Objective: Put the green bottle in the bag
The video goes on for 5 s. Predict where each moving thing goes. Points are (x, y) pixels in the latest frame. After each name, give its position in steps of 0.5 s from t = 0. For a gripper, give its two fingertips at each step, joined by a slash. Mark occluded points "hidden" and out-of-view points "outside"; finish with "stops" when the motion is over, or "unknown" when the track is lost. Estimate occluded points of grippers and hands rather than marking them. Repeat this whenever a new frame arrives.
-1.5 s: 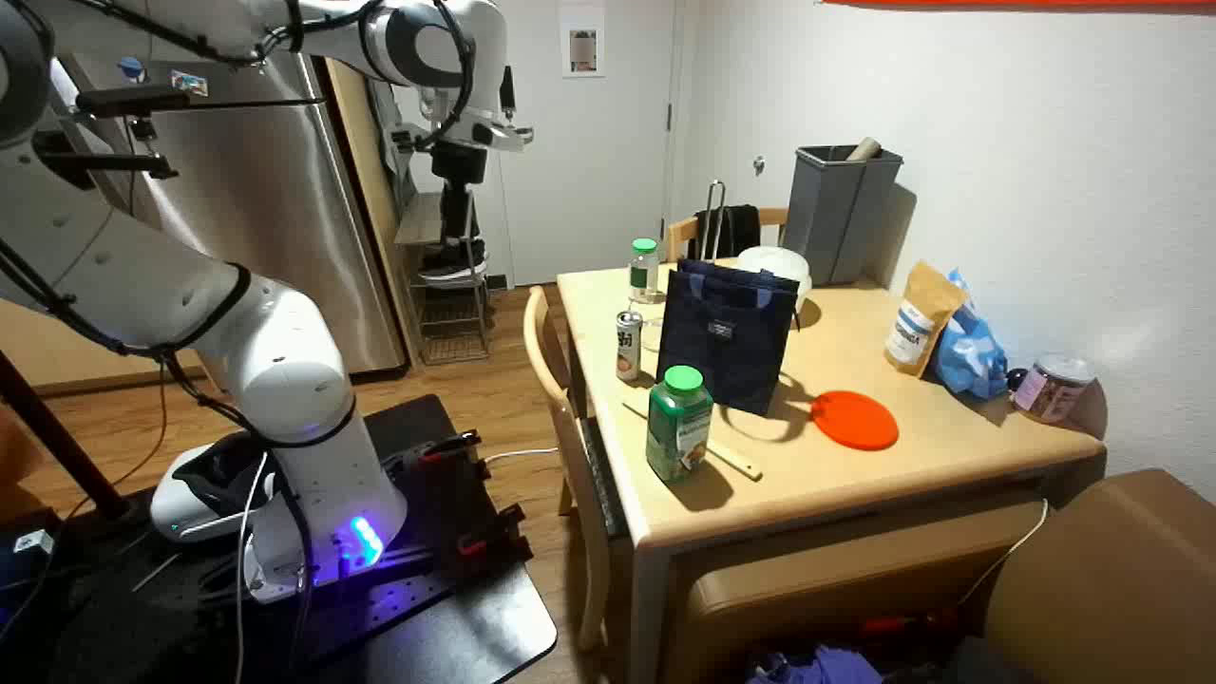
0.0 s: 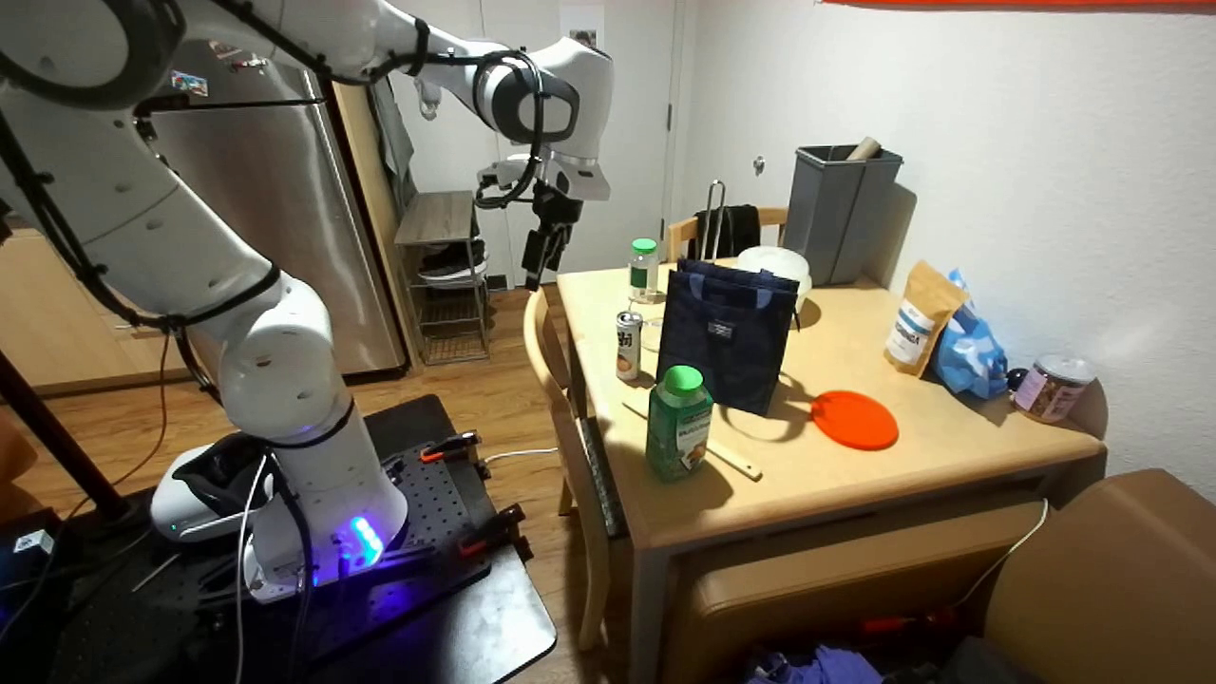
large green bottle: (678, 424) (678, 424) (678, 424) (678, 424) (677, 424) (677, 424) (681, 415) (691, 400) (682, 319) (673, 244) (673, 236)
gripper: (534, 289)/(551, 269) (550, 291)/(573, 268) (580, 307)/(612, 287) (624, 345)/(665, 331) (650, 369)/(696, 361) (654, 386)/(700, 380) (669, 385)/(701, 380) (676, 364)/(707, 357) (661, 283)/(687, 271) (650, 211)/(669, 195) (650, 204)/(667, 188)

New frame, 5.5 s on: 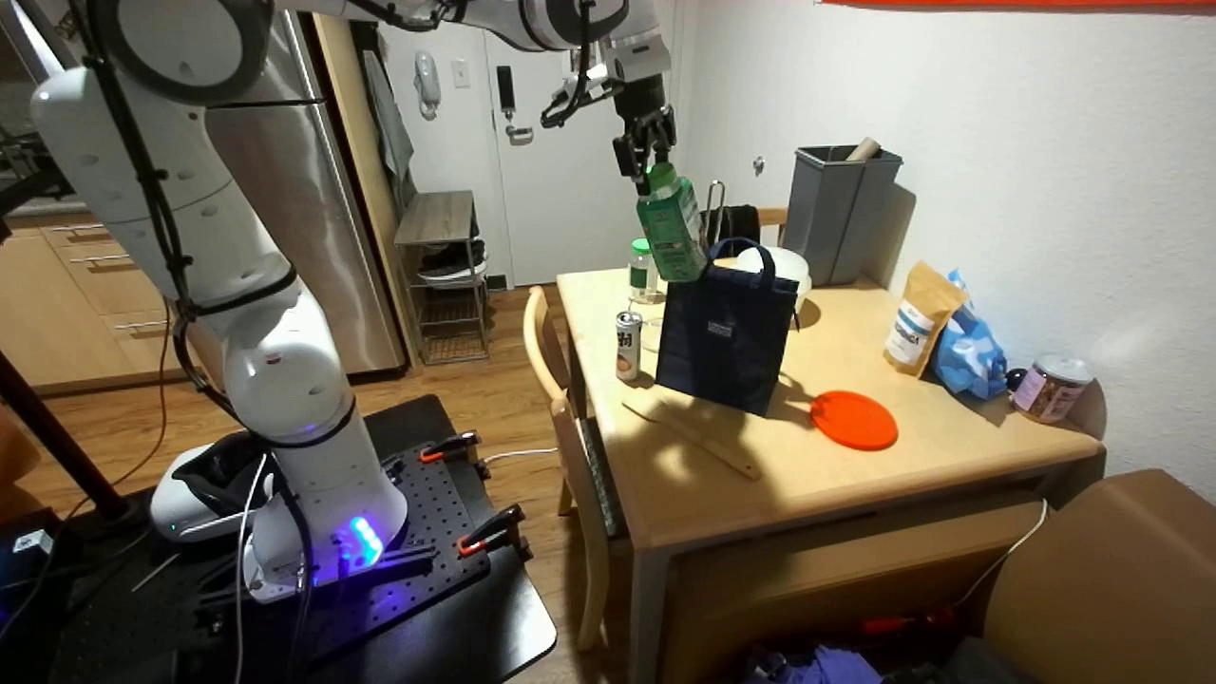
large green bottle: (671, 226) (665, 183) (695, 181) (716, 190) (722, 196) (719, 208) (715, 225) (711, 243) (706, 261) (700, 279) (701, 276)
gripper: (647, 193)/(663, 177) (635, 150)/(650, 132) (669, 153)/(680, 132) (692, 168)/(703, 147) (695, 171)/(708, 150) (695, 182)/(709, 162) (691, 201)/(708, 182) (693, 216)/(711, 197) (685, 239)/(703, 221) (683, 255)/(701, 239) (684, 254)/(700, 239)

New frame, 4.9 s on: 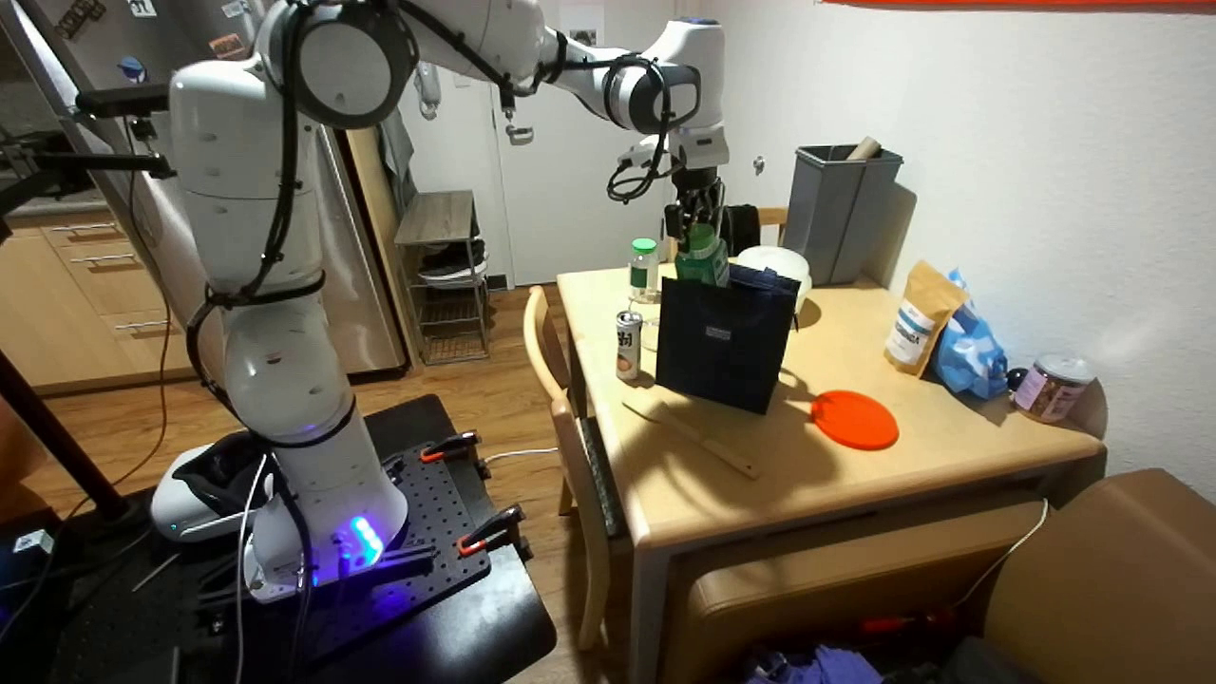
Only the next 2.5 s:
gripper: (685, 251)/(701, 236) (684, 280)/(699, 268) (686, 296)/(701, 286) (681, 313)/(696, 303) (691, 297)/(713, 283) (696, 244)/(719, 226)

